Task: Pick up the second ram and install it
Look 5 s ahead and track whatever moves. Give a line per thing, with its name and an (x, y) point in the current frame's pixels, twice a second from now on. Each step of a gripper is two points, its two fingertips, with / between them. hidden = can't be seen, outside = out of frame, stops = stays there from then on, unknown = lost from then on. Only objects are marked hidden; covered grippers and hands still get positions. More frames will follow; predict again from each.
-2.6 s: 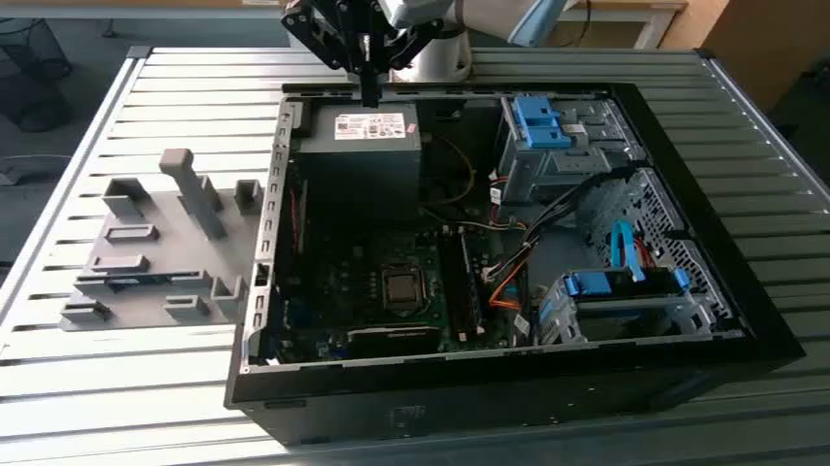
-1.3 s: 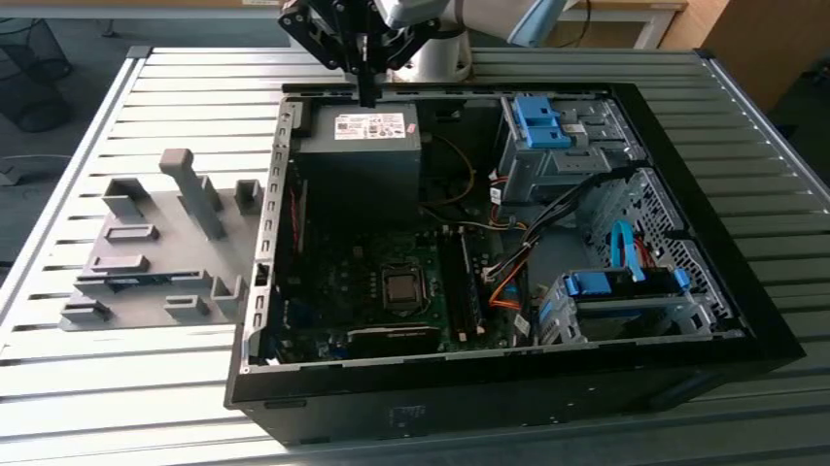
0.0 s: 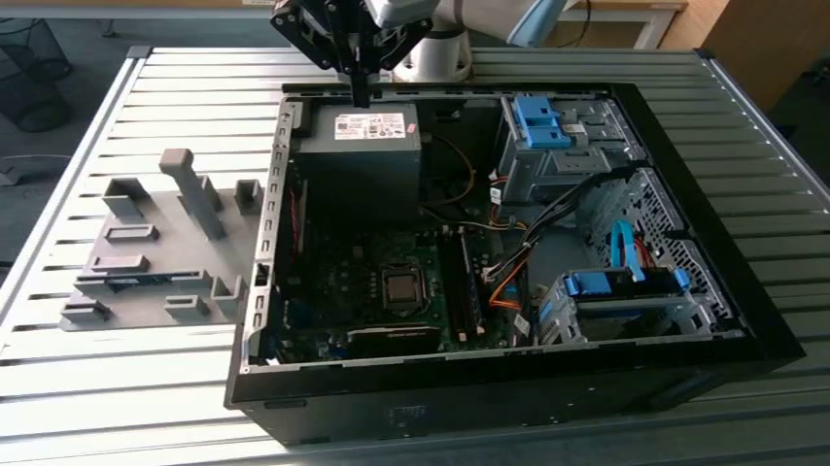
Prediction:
gripper: (364, 111)/(364, 111) (361, 111)/(361, 111) (358, 111)/(357, 111) (355, 111)/(354, 111) (352, 111)/(352, 111) (349, 111)/(349, 111) (346, 111)/(345, 111) (342, 112)/(342, 112) (338, 112)/(338, 112) (335, 112)/(334, 112) (331, 112)/(330, 112)

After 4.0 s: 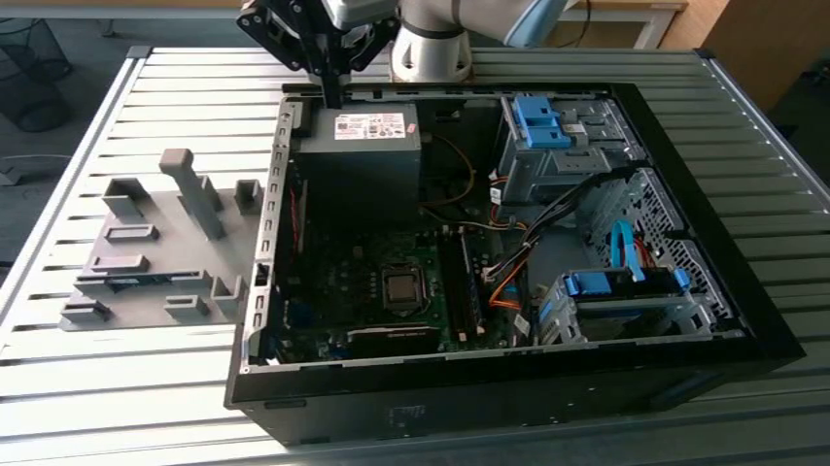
gripper: (338, 112)/(338, 112) (335, 112)/(334, 112) (331, 112)/(330, 112) (327, 112)/(326, 112) (324, 112)/(323, 112) (321, 112)/(321, 112) (318, 112)/(317, 112) (315, 112)/(314, 112) (310, 112)/(309, 112) (303, 112)/(303, 112) (297, 112)/(296, 112)

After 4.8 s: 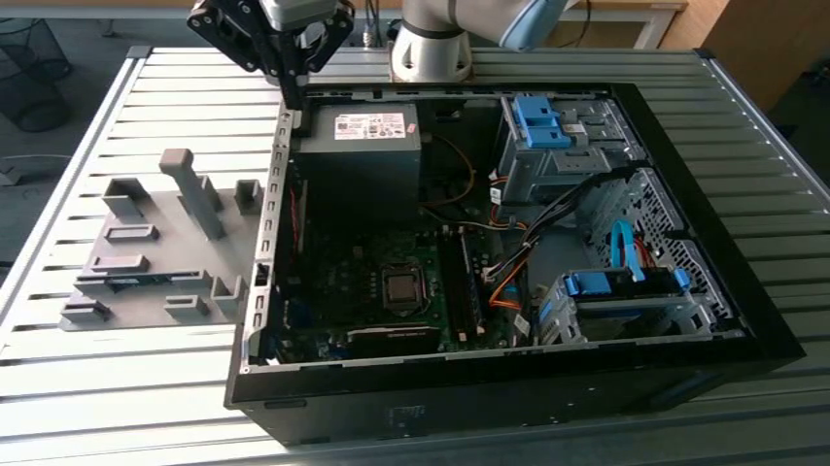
gripper: (300, 112)/(299, 112) (292, 113)/(291, 112) (280, 113)/(279, 113) (262, 113)/(261, 113) (249, 113)/(248, 113) (237, 113)/(237, 113) (224, 113)/(223, 113) (206, 113)/(205, 113) (189, 113)/(188, 113) (177, 113)/(176, 113) (162, 114)/(161, 114)

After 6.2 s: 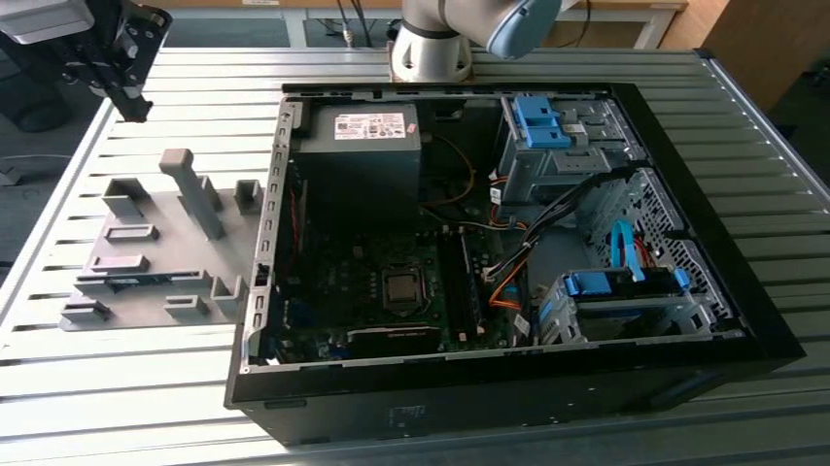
gripper: (145, 122)/(145, 122) (145, 122)/(144, 122) (144, 122)/(143, 122) (134, 123)/(133, 123) (125, 131)/(125, 131) (108, 134)/(107, 134) (86, 136)/(86, 136) (79, 143)/(78, 143) (68, 148)/(68, 148) (47, 154)/(46, 154) (43, 161)/(42, 161)

